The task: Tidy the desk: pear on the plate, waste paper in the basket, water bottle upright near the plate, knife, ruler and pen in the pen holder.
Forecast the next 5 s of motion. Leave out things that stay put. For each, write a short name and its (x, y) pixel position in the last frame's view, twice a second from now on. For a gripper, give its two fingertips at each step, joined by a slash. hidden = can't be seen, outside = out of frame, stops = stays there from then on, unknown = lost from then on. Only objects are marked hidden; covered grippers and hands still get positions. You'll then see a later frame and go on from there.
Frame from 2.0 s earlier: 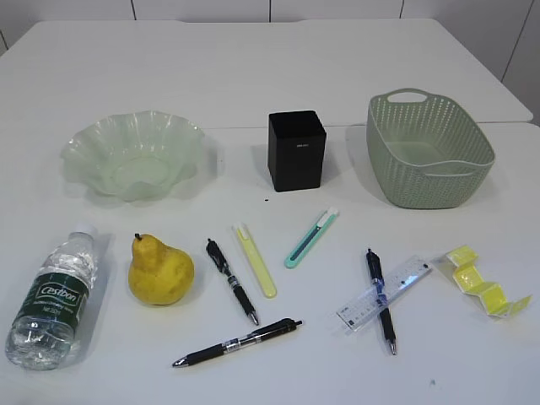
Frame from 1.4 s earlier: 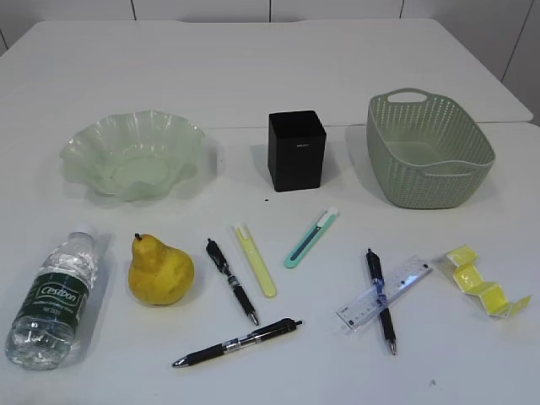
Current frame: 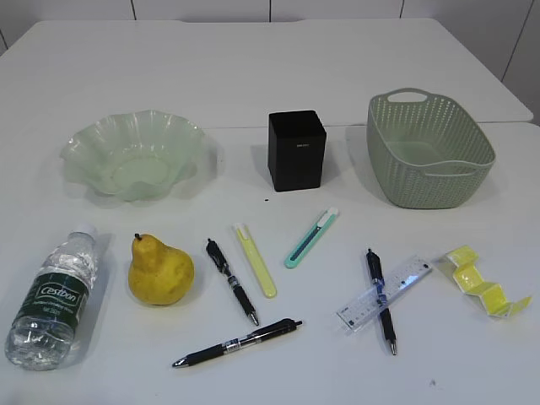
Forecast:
yellow pear: (160, 272) (160, 272) (160, 272) (160, 272) (160, 272) (160, 272) (161, 272) (165, 260) (169, 190) (150, 112) (131, 129)
robot's left gripper: outside outside outside (9, 161)/(61, 163) (107, 205)/(152, 209) (122, 240)/(164, 244) (136, 255)/(176, 257) (144, 255)/(167, 257) (155, 171)/(177, 173) (112, 88)/(135, 89) (111, 114)/(131, 114)

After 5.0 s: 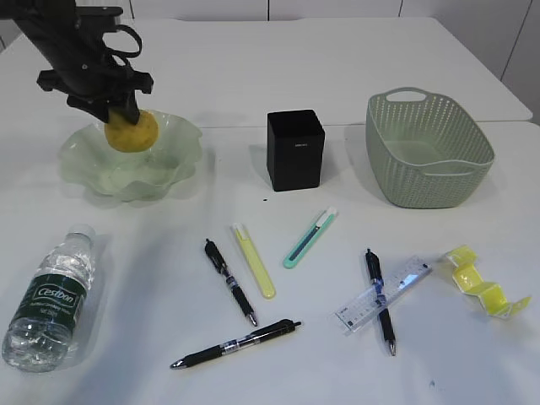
yellow pear: (131, 129) (138, 152) (138, 157) stops
robot's left gripper: (111, 114)/(131, 114) (122, 141)/(141, 140) (110, 136)/(144, 134) (61, 83)/(103, 84) outside/(30, 168) outside outside outside outside outside outside
robot's right gripper: outside outside outside outside outside outside (492, 261)/(534, 243) (484, 282)/(520, 260) (478, 299)/(510, 278) (482, 304)/(514, 284) (479, 301)/(511, 282)

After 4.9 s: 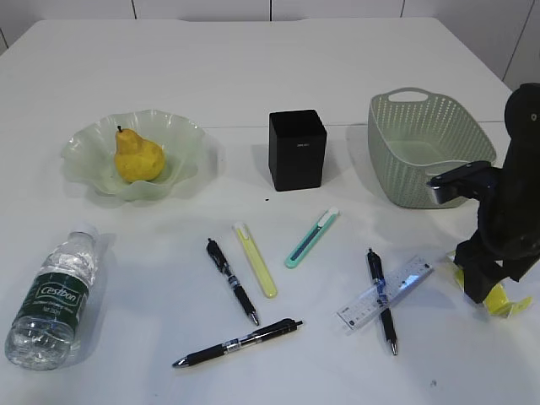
folded yellow waste paper: (483, 285) (482, 283) (481, 282) (481, 280) (479, 284) (474, 304) stops
robot's right gripper: (479, 300)/(511, 281) (479, 307)/(507, 290) (484, 303)/(498, 295) (488, 301)/(494, 297) (489, 302)/(489, 302) (495, 291)/(495, 291) (483, 294)/(495, 288) (474, 319)/(504, 303) (468, 328)/(496, 309) (469, 330)/(497, 310) (469, 332)/(495, 314)

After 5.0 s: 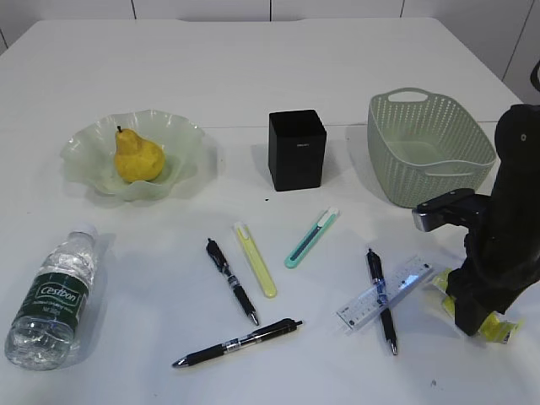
folded yellow waste paper: (473, 308) (472, 309) (472, 305) (473, 295) (472, 274) (449, 206) (426, 138) (421, 149) (422, 157) stops
robot's right gripper: (469, 332)/(495, 314) (477, 332)/(488, 324) (483, 329)/(484, 328) (481, 319)/(482, 319) (480, 289)/(480, 289) (452, 170)/(453, 170) (426, 129)/(426, 129) (409, 143)/(440, 138) (399, 135)/(437, 132) (418, 116)/(461, 113) (473, 181)/(522, 175)

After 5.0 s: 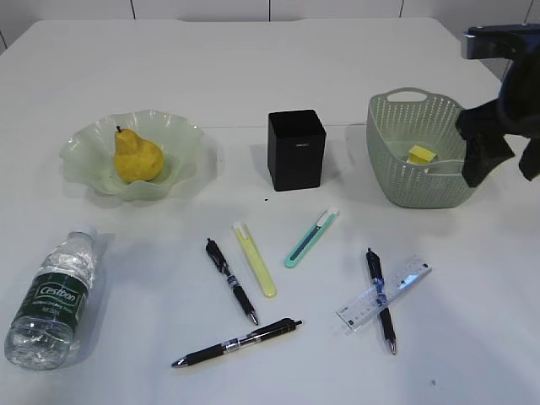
clear water bottle with green label: (54, 300) (54, 300) (54, 300) (54, 300) (60, 301) (59, 301) (58, 301) (60, 291) (42, 275) (23, 258) (20, 217)
robot's left gripper: outside outside/(21, 202) (14, 252)/(70, 244) (29, 265)/(83, 254) (51, 277)/(102, 266) (56, 276)/(95, 268) (60, 277)/(90, 271) (66, 272)/(96, 265) (43, 267)/(74, 262) (4, 234)/(36, 231) outside/(18, 185)
robot's right gripper: (473, 181)/(522, 175) (508, 189)/outside (505, 184)/outside (503, 180)/outside (502, 178)/outside (502, 178)/outside (502, 178)/outside (503, 180)/outside (504, 181)/outside (504, 182)/outside (506, 185)/outside

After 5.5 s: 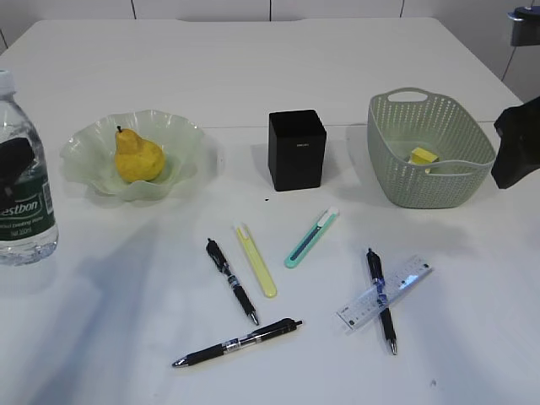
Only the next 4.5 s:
clear water bottle with green label: (19, 174) (59, 184) (99, 195) (133, 203) (137, 200) stops
robot's left gripper: outside/(17, 146) (53, 188)/(81, 191) (105, 187)/(129, 193) (126, 188)/(148, 193) (133, 194)/(154, 199) (133, 194)/(156, 199) (130, 194)/(156, 200) (130, 197)/(157, 203) (133, 198)/(154, 203) (133, 201)/(153, 207)

